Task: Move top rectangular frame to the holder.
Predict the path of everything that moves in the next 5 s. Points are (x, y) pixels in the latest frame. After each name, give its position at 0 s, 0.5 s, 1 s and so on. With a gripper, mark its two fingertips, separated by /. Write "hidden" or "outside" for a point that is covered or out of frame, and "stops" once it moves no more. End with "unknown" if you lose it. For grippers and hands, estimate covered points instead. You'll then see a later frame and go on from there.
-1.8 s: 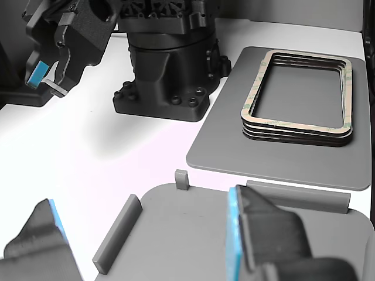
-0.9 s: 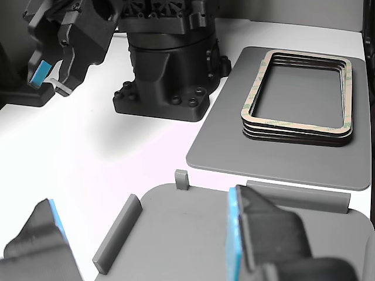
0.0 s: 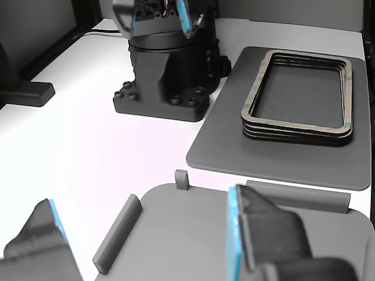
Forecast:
rectangular frame with tan adhesive: (303, 89) (303, 89) (303, 89) (303, 89) (303, 89) (303, 89) (303, 89) (303, 89) (305, 88) (313, 86) (326, 83)
left gripper: (129, 39)/(189, 37) (232, 76)/(265, 66) (314, 108)/(325, 92) (314, 117)/(325, 102) (315, 127)/(325, 111) (315, 134)/(325, 119) (315, 134)/(322, 122) (315, 133)/(320, 124) (313, 133)/(317, 126) (304, 127)/(310, 121) (289, 115)/(299, 110)

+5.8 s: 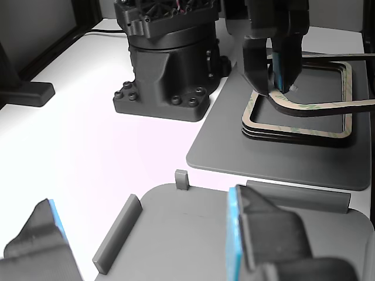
rectangular frame with tan adhesive: (347, 79) (297, 144) (268, 191) (254, 225) (247, 241) (245, 245) (243, 249) (242, 250) (241, 252) stops
left gripper: (266, 95)/(281, 93) (168, 151)/(183, 152) (119, 194)/(134, 197) (103, 229)/(118, 233) (97, 245)/(112, 250) (98, 248)/(113, 253) (99, 252)/(113, 256) (95, 251)/(114, 255) (91, 249)/(115, 255) (87, 247)/(116, 255) (43, 183)/(64, 191)

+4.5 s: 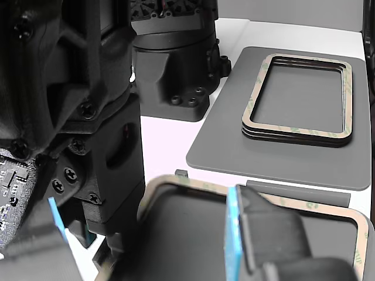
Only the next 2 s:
left gripper: (87, 247)/(116, 255) (43, 183)/(64, 191) (0, 118)/(13, 128) (17, 104)/(37, 113) (33, 91)/(61, 98)

